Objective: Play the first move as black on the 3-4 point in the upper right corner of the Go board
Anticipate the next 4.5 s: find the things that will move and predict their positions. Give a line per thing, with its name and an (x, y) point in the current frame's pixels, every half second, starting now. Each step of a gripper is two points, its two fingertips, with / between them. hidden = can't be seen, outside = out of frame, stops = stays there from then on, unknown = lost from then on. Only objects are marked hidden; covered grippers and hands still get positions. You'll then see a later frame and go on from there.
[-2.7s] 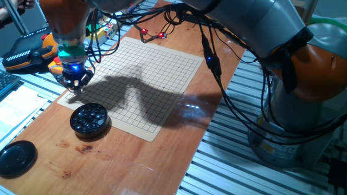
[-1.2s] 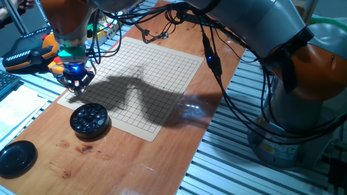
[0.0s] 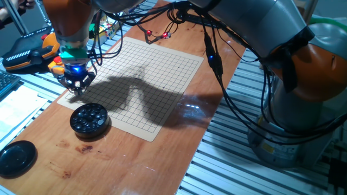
gripper: (77, 93)/(78, 92) (77, 93)/(79, 92) (76, 93)/(80, 92) (77, 92)/(81, 91) (79, 91)/(83, 90) (79, 87)/(82, 86) (80, 77)/(80, 77) (86, 72)/(86, 72) (94, 70)/(94, 70) (100, 66)/(100, 66)

